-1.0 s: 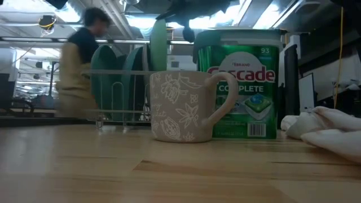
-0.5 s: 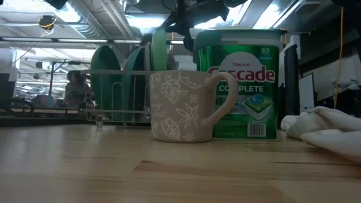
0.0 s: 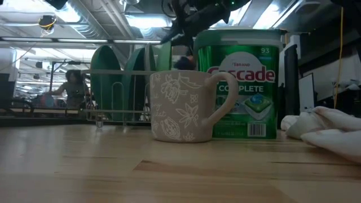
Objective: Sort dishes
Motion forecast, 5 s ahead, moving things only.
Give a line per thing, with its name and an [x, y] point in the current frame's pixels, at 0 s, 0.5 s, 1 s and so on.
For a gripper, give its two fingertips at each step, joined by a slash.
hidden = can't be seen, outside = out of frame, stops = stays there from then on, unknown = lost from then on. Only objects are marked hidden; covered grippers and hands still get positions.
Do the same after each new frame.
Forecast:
light green plate: [163, 78] [165, 82] [167, 84] stops
robot's left gripper: outside outside outside outside outside [75, 7]/[73, 3] [82, 25]/[80, 21] [92, 31]/[93, 30] [95, 32]/[96, 31] [94, 37]/[96, 36] [95, 60]/[96, 62]
robot's right gripper: [161, 36]/[162, 38] [161, 38]/[166, 45] [166, 39]/[171, 47] [177, 41]/[182, 50] [183, 39]/[186, 48] [208, 9]/[210, 17] outside outside/[257, 0] [274, 14]/[264, 25] [300, 10]/[289, 21] [300, 23]/[291, 32]

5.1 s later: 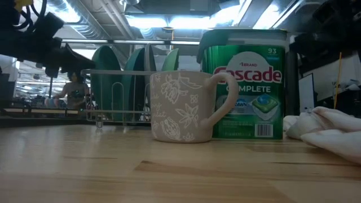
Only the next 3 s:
robot's right gripper: [298, 27]/[290, 35] [300, 40]/[292, 47] [302, 32]/[294, 40] [305, 28]/[297, 36] [308, 43]/[300, 51] stops

